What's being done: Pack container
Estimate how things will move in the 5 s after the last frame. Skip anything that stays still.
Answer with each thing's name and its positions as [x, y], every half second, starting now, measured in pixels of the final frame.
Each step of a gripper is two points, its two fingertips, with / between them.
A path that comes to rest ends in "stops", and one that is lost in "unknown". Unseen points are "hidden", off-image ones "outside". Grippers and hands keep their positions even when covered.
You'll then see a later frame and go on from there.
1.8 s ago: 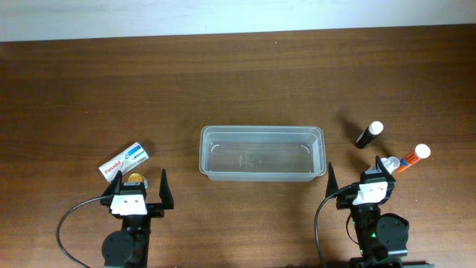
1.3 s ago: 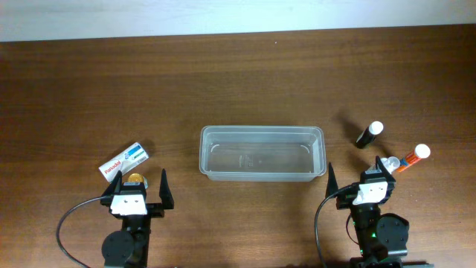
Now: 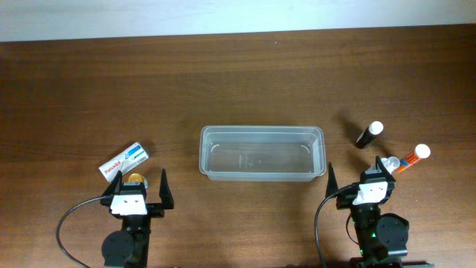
robot's left gripper: [122, 171]/[162, 170] [122, 171]/[162, 170] [122, 171]/[162, 170] [122, 171]/[162, 170] [122, 171]/[162, 170] [125, 172]/[165, 172] [114, 160]/[158, 160] [126, 156]/[168, 156] stops
robot's right gripper: [332, 164]/[371, 159] [332, 164]/[371, 159] [332, 164]/[371, 159] [332, 164]/[371, 159] [332, 164]/[371, 159] [334, 165]/[372, 163] [349, 152]/[393, 152] [366, 111]/[409, 117] [356, 126]/[392, 134] [363, 126]/[380, 130] [364, 127]/[379, 131]

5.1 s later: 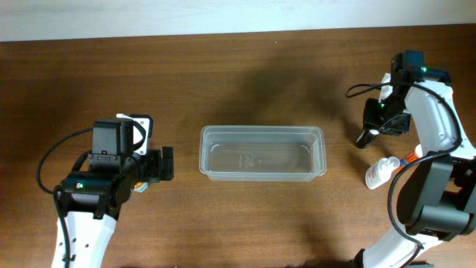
dark bottle with white cap: [369, 135] [369, 135] [371, 132] [344, 126] [314, 141] [300, 144] [285, 147] stops
white bottle with clear cap: [382, 173] [382, 173] [382, 173] [382, 173] [382, 173] [382, 173] [382, 173] [382, 173] [382, 173] [382, 173] [372, 170]
robot's right gripper: [365, 128]/[379, 131] [369, 129]/[377, 131] [371, 130]/[376, 131] [355, 119]/[361, 119] [312, 137]/[317, 136] [310, 140]/[324, 139] [318, 141]/[334, 140] [384, 146]/[412, 157] [376, 163]/[400, 174] [381, 168]/[387, 170] [378, 165]/[383, 167]

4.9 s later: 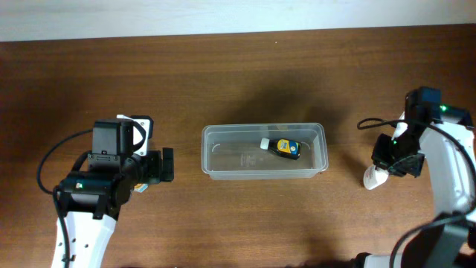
white bottle with clear cap: [379, 173] [342, 158] [318, 151] [316, 154] stops
orange tube with white cap: hidden hidden hidden [412, 158] [412, 158] [412, 158] [408, 154] [390, 134] [371, 115] [332, 117] [319, 132]
robot's right gripper: [378, 169]/[383, 171] [347, 149]/[353, 149] [318, 152]/[323, 152] [314, 153]/[319, 153] [316, 139]/[334, 140] [415, 131]/[438, 147] [407, 153]/[423, 165] [410, 157]/[415, 160] [375, 115]/[381, 116] [324, 120]/[330, 120] [315, 133]/[321, 133]

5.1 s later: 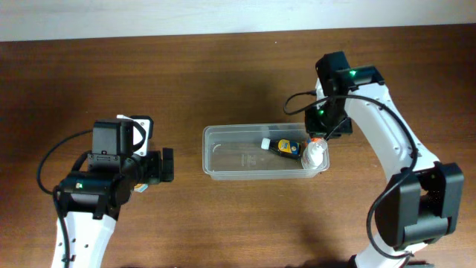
small jar with gold lid: [138, 182] [138, 182] [138, 182] [138, 182] [138, 182] [138, 182] [138, 182] hidden hidden hidden [283, 165]
robot's left gripper: [130, 158]/[170, 159] [130, 159]/[170, 159] [118, 162]/[159, 158] [105, 168]/[143, 159] [113, 165]/[150, 157] [119, 188]/[154, 176] [131, 188]/[150, 181] [134, 187]/[147, 182] [176, 131]/[191, 131] [263, 151]/[276, 155] [256, 154]/[283, 160]
robot's right gripper: [314, 136]/[319, 136] [310, 129]/[327, 130] [391, 122]/[424, 135] [375, 149]/[404, 162] [372, 151]/[401, 164] stops

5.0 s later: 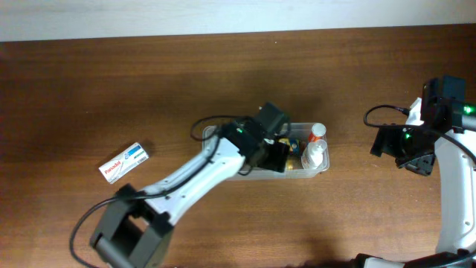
white Panadol box: [123, 163] [123, 163] [123, 163] [123, 164] [123, 167] [143, 132] [214, 132] [234, 152] stops
robot's left gripper: [256, 154]/[283, 160] [134, 141]/[164, 114] [130, 169]/[133, 134] [130, 181]/[131, 150] [130, 176]/[132, 163] [132, 141]/[138, 130] [213, 124]/[227, 126] [226, 134]/[239, 146] [194, 106]/[229, 125] [103, 108]/[145, 96] [87, 137]/[135, 124]
robot's right gripper: [372, 152]/[401, 164] [372, 152]/[401, 164] [372, 152]/[401, 164] [372, 152]/[401, 164] [372, 152]/[401, 164] [372, 152]/[401, 164] [372, 152]/[401, 164] [372, 152]/[401, 164] [370, 151]/[400, 162] [348, 130]/[380, 135] [364, 137]/[401, 141]

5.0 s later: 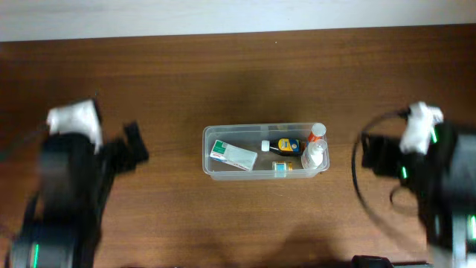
robot's left gripper: [87, 137]/[135, 124] [97, 214]/[142, 203] [98, 219]/[142, 208] [98, 219]/[142, 208] [98, 219]/[142, 208] [98, 219]/[142, 208] [92, 223]/[136, 209] [98, 188]/[137, 175] [112, 176]/[149, 167] stops
robot's right gripper: [364, 137]/[401, 141] [370, 178]/[418, 181] [370, 179]/[418, 182] [343, 166]/[386, 159] [332, 162]/[371, 156] stops

